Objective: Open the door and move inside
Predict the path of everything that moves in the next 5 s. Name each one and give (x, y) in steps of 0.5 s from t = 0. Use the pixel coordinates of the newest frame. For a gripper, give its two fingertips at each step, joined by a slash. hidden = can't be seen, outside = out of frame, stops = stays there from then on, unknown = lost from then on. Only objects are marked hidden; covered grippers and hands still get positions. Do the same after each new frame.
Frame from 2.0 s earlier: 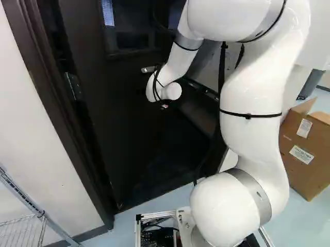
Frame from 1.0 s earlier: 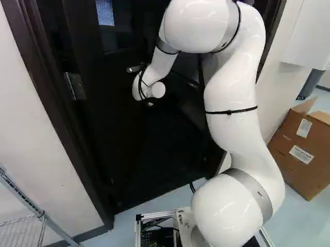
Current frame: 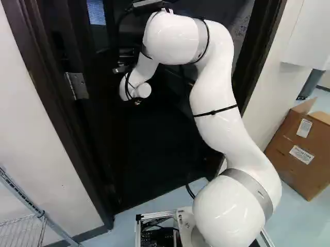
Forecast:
dark door with window: (102, 76) (98, 76) (94, 76) (91, 77) (89, 77) (86, 77) (84, 78) (81, 78) stops
robot's right gripper: (112, 86)/(129, 81) (107, 88)/(125, 82) (103, 89)/(121, 84) (100, 91)/(118, 84) (97, 92)/(116, 85) (94, 93)/(113, 85) (92, 94)/(110, 86) (90, 95)/(109, 86) (93, 95)/(111, 86) (100, 93)/(119, 86) (110, 92)/(129, 87)

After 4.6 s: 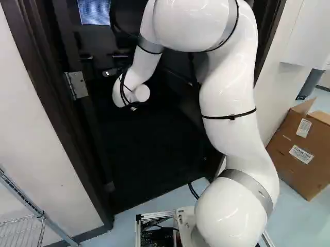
dark door with window: (79, 79) (79, 79) (79, 79) (79, 79) (79, 79) (79, 79) (79, 79) (79, 79) (79, 79) (76, 80) (73, 81)
robot's right gripper: (102, 93)/(121, 86) (112, 92)/(131, 87) (120, 93)/(140, 88) (128, 94)/(148, 90) (136, 95)/(156, 91) (144, 97)/(164, 93) (152, 99)/(173, 96) (160, 100)/(182, 98) stops

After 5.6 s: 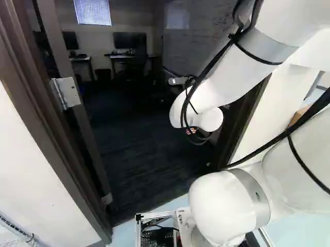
dark door with window: (68, 84) (61, 88) (53, 95) (45, 101) (38, 108) (32, 114) (28, 121) (32, 125) (37, 129) (43, 132) (39, 140)

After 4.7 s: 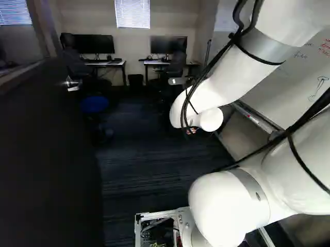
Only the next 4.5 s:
dark door with window: (43, 134) (37, 144) (32, 157) (28, 174) (23, 196) (19, 217) (19, 222) stops
robot's right gripper: (162, 100)/(184, 98) (162, 100)/(184, 98) (162, 100)/(184, 98) (162, 100)/(184, 98) (162, 100)/(184, 98) (162, 100)/(184, 98) (162, 100)/(183, 98) (164, 104)/(186, 102) (169, 110)/(192, 109) (171, 112)/(193, 111)

